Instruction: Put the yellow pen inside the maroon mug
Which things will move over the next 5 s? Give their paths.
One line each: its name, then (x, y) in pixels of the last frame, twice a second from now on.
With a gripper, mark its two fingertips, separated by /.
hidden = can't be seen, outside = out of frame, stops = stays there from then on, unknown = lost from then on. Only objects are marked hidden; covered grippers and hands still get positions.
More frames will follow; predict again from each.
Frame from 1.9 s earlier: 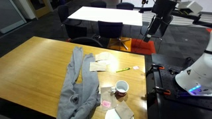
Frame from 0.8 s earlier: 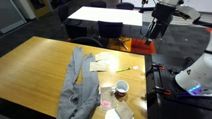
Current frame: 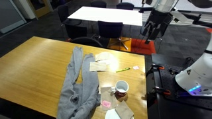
gripper: (143, 36)/(146, 43) (137, 39)/(139, 47) (133, 46)/(137, 54) (131, 52)/(137, 59) (129, 56)/(135, 63) (127, 59)/(133, 67) (126, 59)/(131, 66) (126, 60)/(130, 67) (124, 61)/(128, 68) (122, 63)/(125, 71) (120, 65)/(123, 72)

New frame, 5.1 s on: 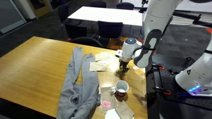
yellow pen: (124, 70) (123, 69) (122, 68) (119, 63) (116, 62) (113, 65) (111, 66) (110, 65) (104, 65) (98, 65) (105, 70)
gripper: (120, 66)/(123, 72) (121, 69)/(122, 71) (120, 68)/(121, 69) (118, 63)/(118, 64) (115, 62)/(115, 63) (112, 65)/(113, 66) (110, 66)/(111, 67) (109, 65)/(110, 67) (101, 63)/(102, 64) (96, 64)/(98, 66) (104, 71)/(106, 72)

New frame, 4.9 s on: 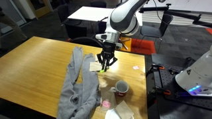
yellow pen: (104, 70) (111, 75) (119, 75) (127, 75) (131, 76) (133, 77) (134, 81) (131, 84) (129, 84) (125, 88) (124, 90)
gripper: (103, 71)/(105, 71) (110, 76)/(113, 76) (121, 77)/(123, 76) (127, 77)/(129, 76) (128, 77)/(130, 76) (133, 79)/(135, 78) (135, 82)/(136, 81) (130, 86)/(132, 84) (128, 86)/(130, 85) (126, 87)/(130, 84) (122, 89)/(132, 82)

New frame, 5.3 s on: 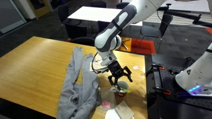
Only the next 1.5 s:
gripper: (121, 90)/(131, 82) (120, 89)/(132, 81) (125, 85)/(137, 76) (129, 83)/(141, 74)

